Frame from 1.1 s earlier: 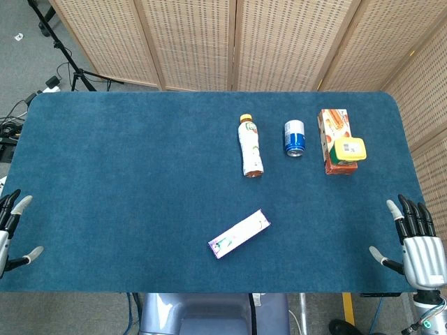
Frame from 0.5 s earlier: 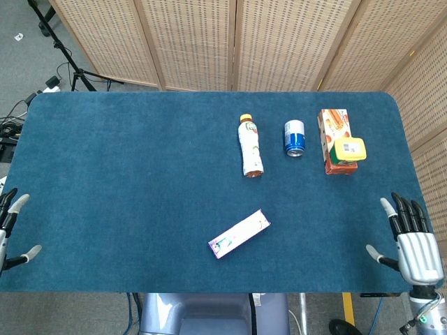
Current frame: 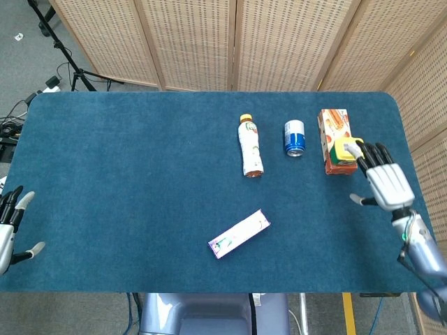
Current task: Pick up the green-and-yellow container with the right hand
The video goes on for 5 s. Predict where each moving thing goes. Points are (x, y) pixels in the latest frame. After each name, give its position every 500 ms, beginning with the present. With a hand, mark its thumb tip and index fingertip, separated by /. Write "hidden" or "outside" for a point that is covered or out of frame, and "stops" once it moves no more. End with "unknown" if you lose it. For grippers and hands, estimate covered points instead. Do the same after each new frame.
green-and-yellow container: (347, 151) (347, 151) (346, 150) (340, 149) (337, 181) (334, 211) (328, 216) (327, 216) (326, 215) (314, 210) (310, 208)
right robot hand: (351, 195)/(348, 147) (347, 168)/(340, 123) (341, 167)/(334, 127) (335, 162)/(335, 133) (336, 195)/(327, 164) (333, 226)/(321, 194) (327, 231)/(313, 196) (324, 231)/(306, 192) (321, 227)/(308, 198) (311, 222)/(307, 198) (304, 220)/(311, 198)

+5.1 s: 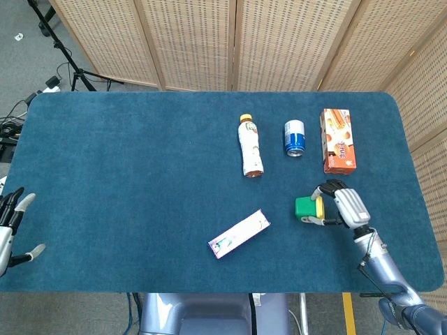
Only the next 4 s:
green-and-yellow container: (309, 208) (316, 214) (316, 214) (316, 214) (316, 214) (317, 213) (315, 211) (307, 206) (302, 206)
right robot hand: (302, 219)/(312, 198) (324, 232)/(321, 188) (319, 230)/(311, 184) (303, 221)/(290, 183) (305, 222)/(293, 188) (308, 224)/(297, 193) (307, 221)/(300, 196) (300, 216)/(298, 191) (297, 215)/(299, 190)

